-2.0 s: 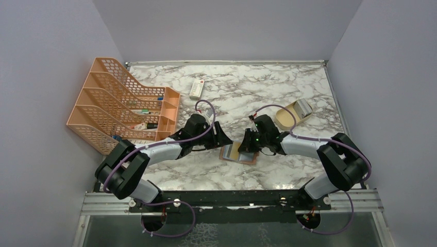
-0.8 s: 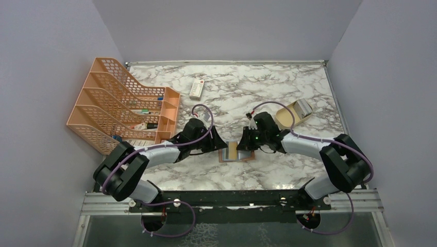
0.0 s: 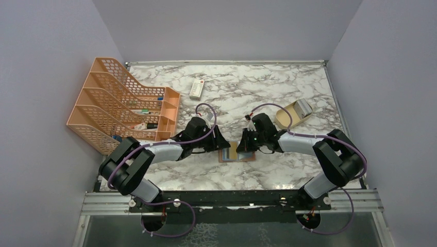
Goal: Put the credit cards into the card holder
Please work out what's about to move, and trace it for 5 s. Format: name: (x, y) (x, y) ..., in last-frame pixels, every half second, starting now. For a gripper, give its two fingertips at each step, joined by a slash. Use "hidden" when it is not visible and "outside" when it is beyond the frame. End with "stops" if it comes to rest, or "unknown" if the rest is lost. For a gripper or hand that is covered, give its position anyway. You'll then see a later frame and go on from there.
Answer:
gold card: (234, 151) (234, 151) (234, 150) (236, 148) (239, 148) (244, 149) stops
robot's left gripper: (224, 147)/(230, 145) (225, 146)/(231, 145) (230, 146)/(232, 145) (230, 143)/(231, 143) (232, 146)/(237, 145) (242, 147)/(247, 146) (243, 149)/(249, 148) (231, 143)/(246, 145) (222, 142)/(237, 148) (213, 140)/(228, 150) (210, 139)/(226, 149)
robot's right gripper: (237, 150)/(237, 150) (237, 150)/(237, 150) (236, 150)/(237, 150) (241, 144)/(244, 143) (244, 149)/(247, 149) (252, 143)/(255, 143) (260, 129)/(264, 129) (268, 114)/(276, 114) (289, 103)/(299, 103) (300, 106)/(310, 104) (300, 110)/(310, 108)

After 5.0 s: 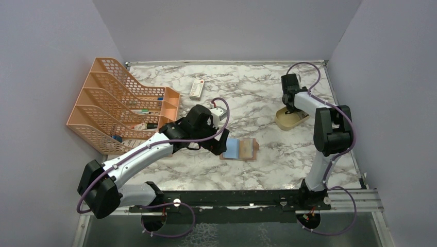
silver card: (301, 113) (301, 113) (301, 112) hidden hidden (252, 118) (242, 140) (241, 145) (243, 147) stops
robot's left gripper: (210, 139)/(226, 149) (208, 137)/(224, 147) (207, 137)/(223, 146) (207, 136)/(223, 145) (210, 141)/(223, 147) (219, 147)/(219, 147) (220, 149)/(220, 149) (222, 149)/(222, 149) stops
robot's right gripper: (300, 110)/(310, 108) (301, 109)/(309, 108) (303, 107)/(308, 106) (299, 106)/(300, 106) (285, 104)/(285, 104) (252, 118)/(252, 118) (242, 137)/(243, 137) (243, 142)/(244, 142) (246, 144)/(247, 144) (245, 145)/(246, 145) (244, 147)/(245, 147)

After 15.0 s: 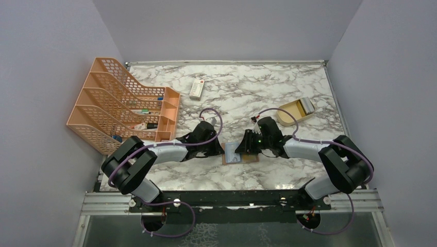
gold card with black stripe: (301, 108) (301, 108) (301, 108) hidden (301, 109) (301, 109) (302, 109) (303, 108) (304, 107) (301, 106) (263, 104)
robot's left gripper: (223, 151)/(223, 151) (215, 144)/(224, 143) (203, 140)/(221, 142) (199, 139)/(217, 146) (197, 138)/(215, 145) (195, 136)/(213, 143) (194, 135)/(212, 143) (194, 135)/(212, 143) (194, 135)/(212, 142) (196, 138)/(213, 143) (206, 139)/(221, 141)
robot's right gripper: (235, 151)/(239, 152) (237, 138)/(245, 139) (249, 110)/(260, 109) (289, 101)/(299, 100) (301, 104)/(311, 102) (302, 104)/(311, 102) (306, 104)/(312, 103) (306, 103)/(309, 103) (303, 101)/(304, 101) (288, 99)/(289, 99) (266, 100)/(266, 100)

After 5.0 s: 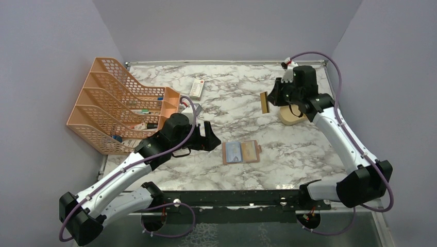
gold card with black stripe: (264, 102) (244, 127) (242, 133) (242, 136) (240, 139) (236, 147) (234, 151) (236, 151) (236, 154) stops
robot's left gripper: (206, 139)/(220, 141) (218, 139)/(227, 139) (230, 132)/(233, 131) (236, 131)/(236, 131) (236, 132)/(236, 132) (231, 140)/(231, 140) (230, 143)/(230, 143) (233, 145)/(233, 145) (233, 148)/(233, 148) stops
robot's right gripper: (267, 98)/(268, 98) (249, 124)/(250, 124) (248, 127)/(248, 127) (248, 131)/(248, 132) (247, 135)/(247, 136) (249, 133)/(253, 133) (252, 144)/(259, 145) (254, 148)/(258, 148) stops

